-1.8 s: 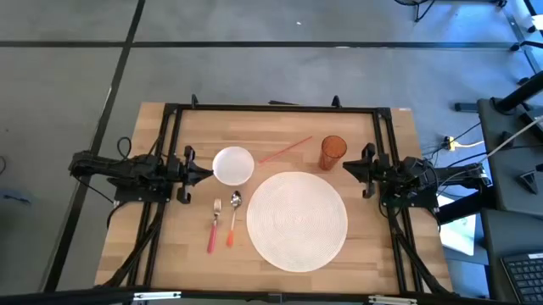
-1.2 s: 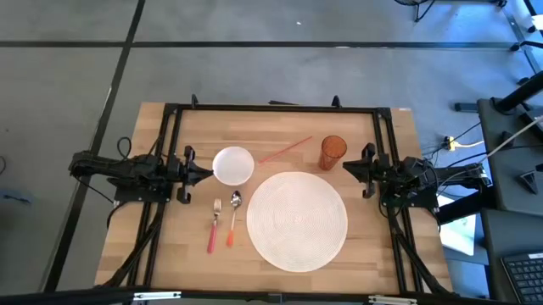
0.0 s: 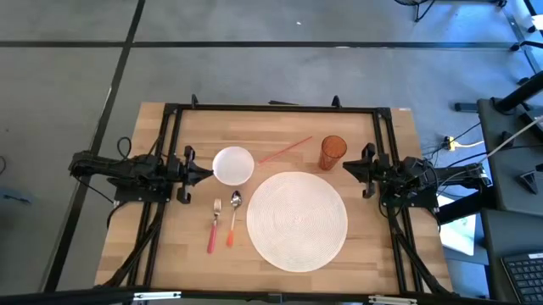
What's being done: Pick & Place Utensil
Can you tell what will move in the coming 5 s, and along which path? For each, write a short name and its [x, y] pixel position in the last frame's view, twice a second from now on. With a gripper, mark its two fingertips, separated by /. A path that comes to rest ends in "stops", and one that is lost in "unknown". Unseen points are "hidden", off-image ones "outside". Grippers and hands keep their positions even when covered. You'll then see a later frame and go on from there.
white bowl: [233, 166] [233, 166] [233, 166] [233, 166] [233, 166] [233, 166] [233, 166] [233, 166] [233, 166] [240, 162] [261, 169]
robot's left gripper: [213, 173]/[213, 173] [213, 173]/[213, 173] [213, 173]/[213, 173] [210, 168]/[210, 168] [211, 150]/[211, 150] [239, 172]/[239, 172] [248, 179]/[251, 185] [246, 172]/[253, 182] [246, 174]/[252, 182] [248, 176]/[248, 176] [270, 190]/[270, 190]

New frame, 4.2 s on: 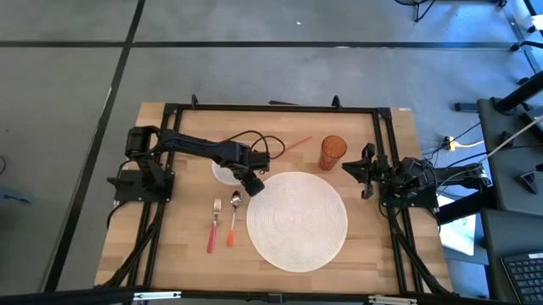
white bowl: [233, 166] [244, 159] [274, 181] [291, 204] [298, 217] stops
robot's left gripper: [248, 176]/[250, 180] [252, 174]/[252, 174] [281, 207]/[281, 207] [298, 231]/[298, 231] [300, 237]/[300, 237] [302, 239]/[301, 245] [292, 195]/[292, 203] [260, 185]/[260, 185] [228, 155]/[228, 155] [215, 158]/[215, 158] [217, 165]/[217, 166]

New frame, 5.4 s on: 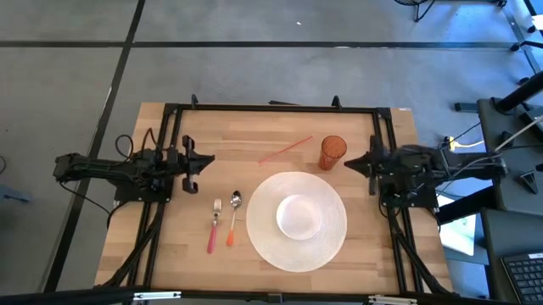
translucent red cup: [332, 152] [332, 152] [332, 152] [332, 152] [331, 151] [334, 156] [338, 168] [337, 185] [334, 192] stops
robot's right gripper: [342, 164]/[342, 164] [341, 163]/[342, 152] [335, 161]/[335, 150] [333, 161]/[333, 150] [332, 159]/[332, 152] [335, 154]/[335, 153] [342, 177]/[342, 177] [340, 192]/[340, 192] [335, 200]/[335, 199] [334, 202]/[334, 200] [335, 202]/[334, 193]

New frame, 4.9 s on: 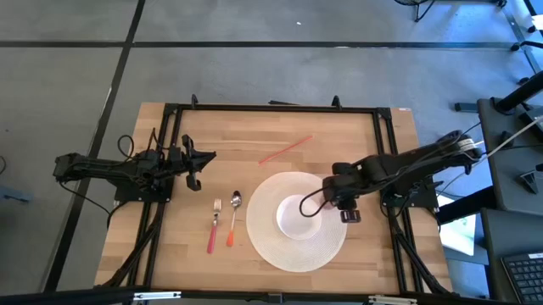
pink straw: [285, 150] [285, 150] [285, 150] [285, 150] [285, 150] [285, 150] [285, 151] [287, 153] [295, 153] [302, 153] [309, 156]
robot's left gripper: [216, 154]/[216, 154] [216, 154]/[216, 154] [216, 153]/[216, 153] [221, 149]/[221, 149] [256, 159]/[256, 159] [273, 155]/[277, 162] [268, 158]/[272, 166] [268, 163]/[268, 163] [265, 139]/[265, 139] [270, 124]/[270, 124] [289, 141]/[289, 141]
robot's right gripper: [335, 204]/[334, 195] [337, 183]/[334, 173] [360, 172]/[360, 172] [351, 182]/[351, 182] [350, 178]/[350, 178] [349, 179]/[349, 178] [348, 180]/[348, 179] [348, 180]/[348, 179] [349, 180]/[348, 178] [347, 169]/[347, 168] [346, 161]/[346, 160]

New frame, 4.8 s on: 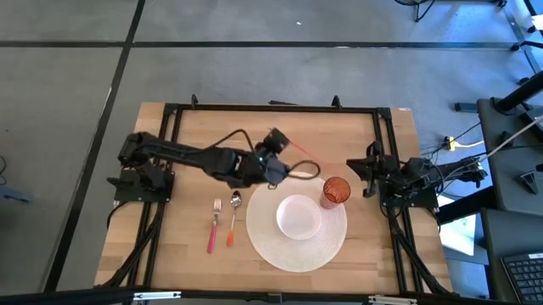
pink straw: [307, 153] [313, 161] [318, 169] [324, 177] [327, 183] stops
robot's left gripper: [282, 134]/[282, 134] [301, 142]/[301, 142] [313, 150]/[313, 150] [318, 156]/[315, 156] [315, 143]/[313, 146] [254, 141]/[254, 141] [237, 176]/[237, 176] [238, 210]/[238, 210] [236, 214]/[241, 218] [233, 214]/[240, 219] [237, 213]/[237, 213]

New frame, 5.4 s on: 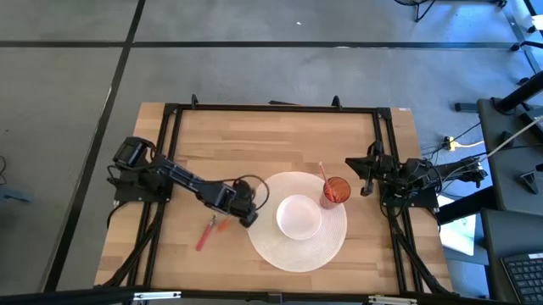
orange-handled spoon: [237, 210] [259, 188] [292, 186] [292, 202] [292, 202] [293, 202] [296, 206] stops
robot's left gripper: [243, 207]/[243, 207] [270, 186]/[270, 187] [299, 188]/[299, 188] [298, 205]/[298, 205] [298, 205]/[298, 205] [298, 204]/[298, 204] [299, 200]/[297, 200] [263, 185]/[263, 185] [247, 205]/[247, 205] [238, 174]/[238, 174] [223, 172]/[223, 172]

